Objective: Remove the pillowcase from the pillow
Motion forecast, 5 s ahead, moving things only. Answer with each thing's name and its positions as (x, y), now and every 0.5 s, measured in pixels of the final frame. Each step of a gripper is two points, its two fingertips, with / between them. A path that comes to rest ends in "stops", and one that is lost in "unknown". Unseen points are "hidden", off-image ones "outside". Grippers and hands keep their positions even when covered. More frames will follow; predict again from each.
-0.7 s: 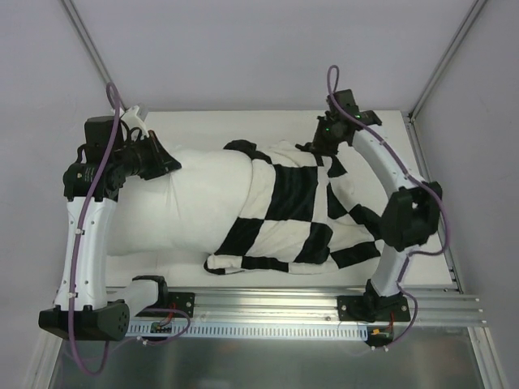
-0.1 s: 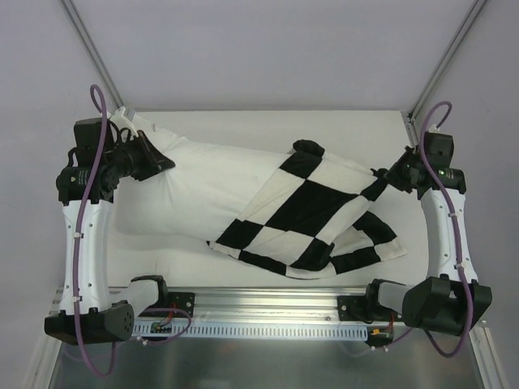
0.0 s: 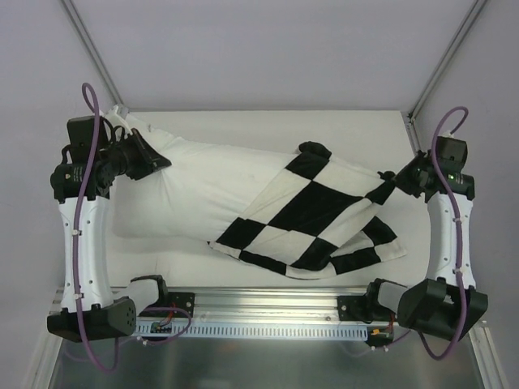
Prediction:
white pillow: (217, 194) (208, 194) (205, 195) (204, 197) (202, 197) (214, 185) (175, 198) (183, 203) (200, 226) (196, 225) (195, 227)
black and white checkered pillowcase: (310, 216) (302, 214) (299, 210) (301, 208) (302, 204) (334, 195) (377, 219) (371, 218) (364, 218) (366, 218) (358, 220)
robot's left gripper: (167, 161)/(168, 160) (162, 151)/(163, 150) (154, 155)/(178, 138) (171, 207)/(199, 197) (196, 204)/(197, 204) (164, 170)/(165, 170) (148, 150)/(149, 149) (160, 151)/(161, 151) (180, 158)/(199, 143) (194, 186)/(217, 179) (201, 205)/(221, 198)
robot's right gripper: (393, 180)/(394, 181) (403, 151)/(420, 166) (341, 193)/(369, 199) (292, 248)/(318, 238) (304, 237)/(304, 237) (401, 186)/(401, 186) (447, 162)/(447, 162) (391, 150)/(399, 153) (362, 163)/(391, 175) (335, 223)/(363, 229) (332, 200)/(355, 207)

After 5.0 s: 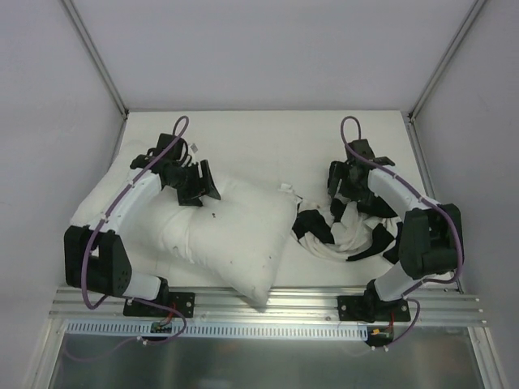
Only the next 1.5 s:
white pillow: (195, 227) (180, 193) (173, 174) (173, 174)
robot's left gripper: (204, 203)/(219, 198) (194, 161)/(194, 161) (179, 155)/(201, 140) (182, 171)/(207, 166)
robot's right gripper: (333, 197)/(355, 204) (339, 183)/(366, 192) (347, 179)/(375, 189) (365, 182)/(395, 193)

